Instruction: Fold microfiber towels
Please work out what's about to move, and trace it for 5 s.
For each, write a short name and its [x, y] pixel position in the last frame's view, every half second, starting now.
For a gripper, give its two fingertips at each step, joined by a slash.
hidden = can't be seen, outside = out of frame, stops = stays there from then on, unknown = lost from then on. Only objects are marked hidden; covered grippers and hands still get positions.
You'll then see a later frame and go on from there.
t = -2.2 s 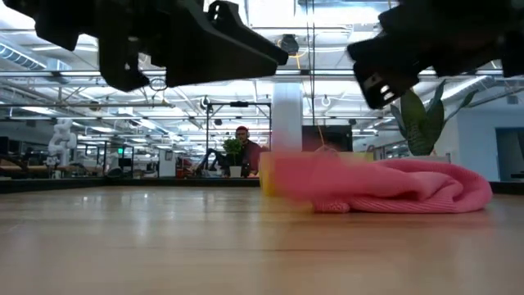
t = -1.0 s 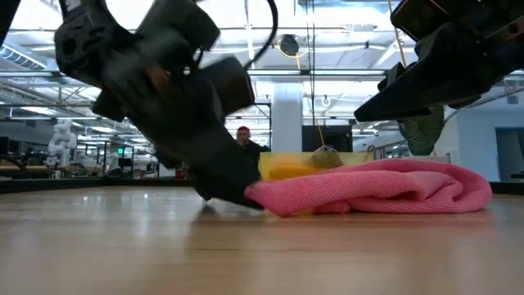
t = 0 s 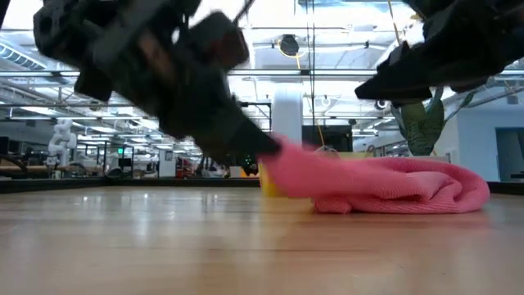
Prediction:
pink microfiber towel: [380, 182] [247, 152] [239, 150] [231, 147] [160, 174] [151, 188] [147, 194] [145, 182] [145, 175] [154, 170] [193, 145]
robot's left gripper: [277, 157]/[276, 156] outside outside [156, 2]/[154, 1] outside outside outside outside outside outside [42, 4]/[39, 2]
robot's right gripper: [373, 84]/[360, 93] [410, 17]/[388, 35] [400, 44]/[381, 57] [399, 74]/[384, 85] [323, 133]/[317, 139] [231, 170]/[241, 170] [240, 189]/[241, 189] [273, 119]/[273, 119] [225, 148]/[228, 147] [229, 199]/[230, 197] [254, 81]/[254, 81]

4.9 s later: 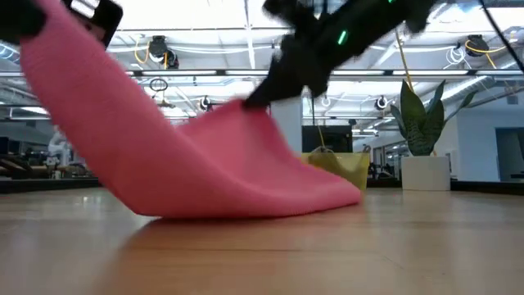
pink microfiber towel: [180, 147] [244, 135] [286, 133] [305, 160] [350, 190] [388, 204] [389, 210] [378, 224] [343, 234] [323, 236] [318, 208]
robot's left gripper: [27, 18]/[24, 17] outside [178, 34]/[178, 35] [153, 151]/[141, 159] [199, 110]/[189, 122] [278, 90]/[266, 96] [364, 57]/[353, 48] [368, 197]/[357, 190] [248, 158]/[181, 160] [278, 188]/[222, 188] [249, 181]/[245, 182]
robot's right gripper: [243, 113]/[244, 113] [339, 14]/[339, 14] [350, 16]/[350, 16] [403, 114]/[403, 114] [522, 118]/[453, 133] outside/[464, 110] outside/[483, 98] outside/[502, 159] outside/[521, 197] outside/[503, 165] outside/[497, 154]

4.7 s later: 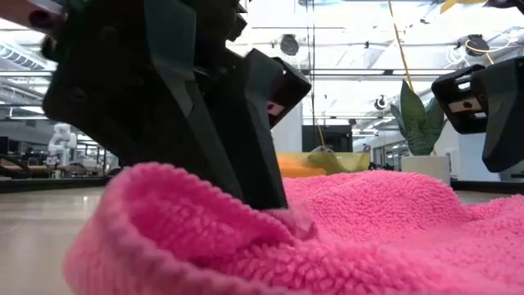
pink microfiber towel: [323, 236] [314, 189] [305, 141] [294, 115] [285, 118] [275, 92] [323, 70] [290, 95] [319, 139] [305, 149] [291, 158]
robot's left gripper: [268, 208]/[223, 213] [280, 72]/[279, 72] outside outside outside outside outside outside [124, 61]/[124, 61] outside [94, 23]/[93, 22]
robot's right gripper: outside/[502, 162] outside/[521, 136] outside/[455, 122] outside/[445, 190] [403, 149]/[390, 148] [392, 5]/[391, 5] outside outside outside outside outside

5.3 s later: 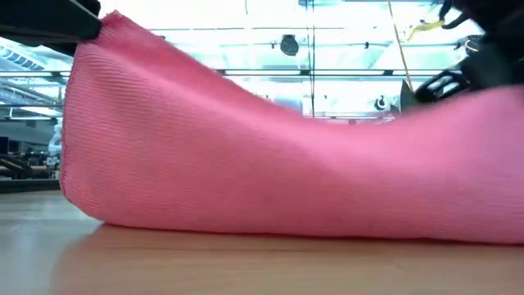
pink microfiber towel: [282, 164] [250, 180] [250, 179] [251, 173] [262, 170] [290, 182] [293, 189] [292, 191] [296, 193] [305, 196] [311, 202]
robot's left gripper: [94, 24]/[92, 23] [92, 43]/[92, 43] [94, 43]/[92, 42] [94, 44]/[91, 42] [26, 16]/[22, 14] [134, 102]/[134, 102] [164, 123]/[164, 123] [158, 148]/[158, 148] [162, 151]/[162, 151] [176, 153]/[176, 153] [186, 184]/[187, 184]
robot's right gripper: outside [488, 155]/[459, 166] [464, 179]/[433, 174] [461, 204]/[447, 198] [507, 153]/[506, 153] [390, 116]/[390, 116] [398, 147]/[398, 147] [395, 167]/[395, 167] [391, 168]/[391, 168] [402, 158]/[402, 158] [400, 191]/[400, 188]

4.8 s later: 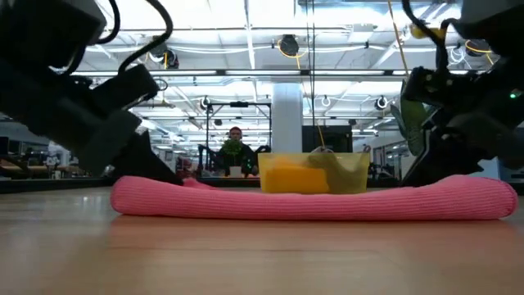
pink microfiber towel: [311, 202] [311, 202] [311, 202] [306, 204] [292, 202] [297, 203] [305, 205] [331, 210] [362, 211] [354, 206] [312, 212]
robot's left gripper: [181, 184]/[182, 185] [194, 139]/[196, 136] [199, 192]/[200, 192] [202, 165]/[203, 165] [186, 175]/[186, 175] [191, 183]/[191, 186] [188, 177]/[188, 175] [180, 193]/[179, 198] [204, 168]/[199, 165] [206, 189]/[202, 197] [211, 170]/[206, 172]
robot's right gripper: [405, 185]/[404, 185] [396, 156]/[396, 156] [464, 179]/[457, 181] outside [377, 185]/[377, 185] [404, 201]/[404, 201] [400, 197]/[400, 197] [503, 210]/[503, 210] [441, 159]/[441, 159] outside [430, 147]/[430, 147]

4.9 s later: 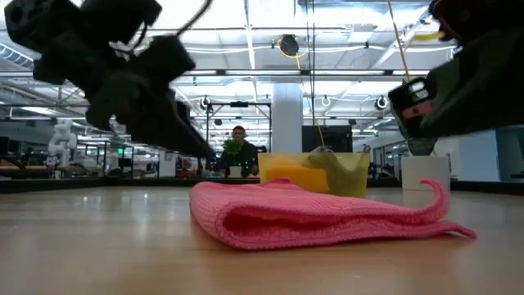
pink microfiber towel: [311, 212] [315, 211] [265, 210] [255, 210] [257, 210] [262, 210] [262, 210] [260, 210] [254, 208] stops
robot's left gripper: [214, 152]/[210, 153] [200, 197]/[196, 203] [205, 166]/[199, 167] [194, 149]/[183, 152] [147, 64]/[99, 56] [191, 196]/[125, 239] [169, 223]/[144, 239] [161, 229]/[157, 232] [134, 197]/[128, 199] [134, 193]/[133, 193] [144, 188]/[142, 189]
robot's right gripper: [445, 122]/[445, 122] [491, 234]/[491, 234] [344, 147]/[344, 147] [338, 93]/[334, 94] [361, 121]/[325, 131] [385, 163]/[341, 160] [415, 227]/[364, 199] [368, 262]/[340, 240] [365, 209]/[364, 208] [391, 175]/[358, 167] [378, 231]/[349, 212]

